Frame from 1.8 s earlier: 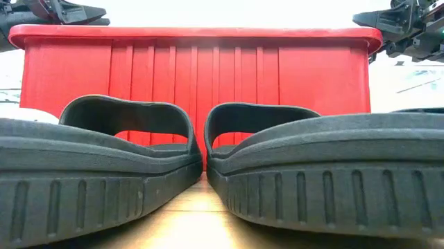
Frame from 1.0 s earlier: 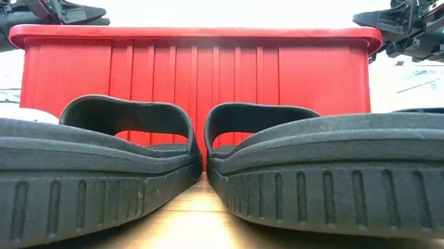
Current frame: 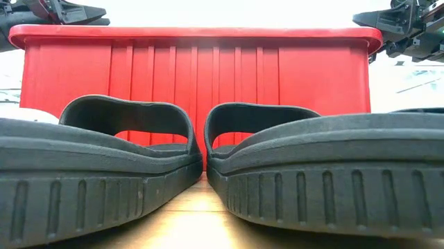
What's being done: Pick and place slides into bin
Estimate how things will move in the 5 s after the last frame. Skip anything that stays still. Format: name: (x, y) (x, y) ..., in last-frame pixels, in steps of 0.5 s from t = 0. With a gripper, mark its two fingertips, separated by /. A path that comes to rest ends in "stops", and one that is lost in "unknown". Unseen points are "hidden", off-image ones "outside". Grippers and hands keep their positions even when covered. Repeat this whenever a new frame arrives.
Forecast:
left gripper: (105, 12)/(110, 21) (105, 12)/(110, 21) (105, 11)/(109, 20) (105, 11)/(109, 20) (106, 13)/(110, 22) (98, 5)/(102, 9) outside outside outside outside outside
right gripper: (353, 19)/(354, 17) (353, 19)/(354, 17) (353, 18)/(355, 15) (353, 16)/(355, 13) (347, 10)/(361, 4) outside outside outside outside outside outside

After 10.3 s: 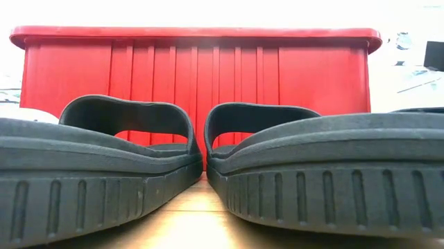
black slide sandal: hidden hidden hidden (436, 90) (423, 56) (377, 18) (287, 3) (265, 10) (282, 21) hidden hidden
right gripper: outside outside outside outside outside outside outside outside outside (279, 43)/(286, 43) (279, 66)/(286, 66)

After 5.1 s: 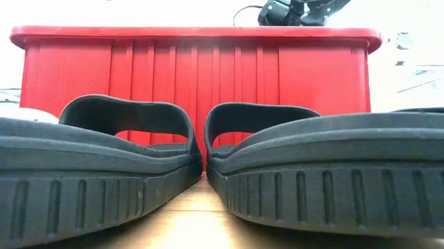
right gripper: (279, 69)/(286, 69) (284, 92)/(291, 92) (286, 108)/(293, 108) (288, 117)/(295, 117) (290, 119)/(297, 119) (291, 119)/(298, 119) (293, 119)/(300, 119) (295, 118)/(305, 118) (295, 114)/(313, 114) (298, 98)/(320, 98) (302, 81)/(326, 81)

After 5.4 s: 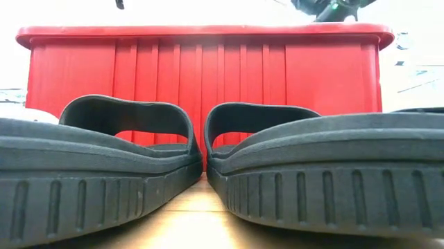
right gripper: (305, 66)/(332, 66) (293, 36)/(319, 38) outside outside outside outside outside outside outside outside (404, 16)/(431, 15)

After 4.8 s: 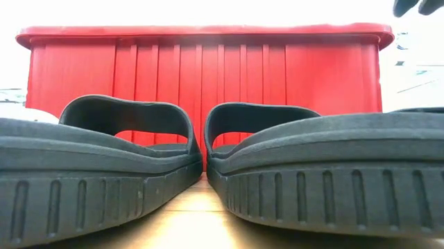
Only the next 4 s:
black slide sandal: (422, 128) (422, 128) (422, 128) (422, 128) (422, 128) (422, 128) (418, 125) (413, 112) (391, 65)
right gripper: (398, 15)/(425, 14) (413, 17)/(440, 16) outside (405, 93)/(443, 97) (388, 111)/(423, 115) (382, 127)/(416, 129) (391, 128)/(407, 130) (391, 109)/(402, 111) outside

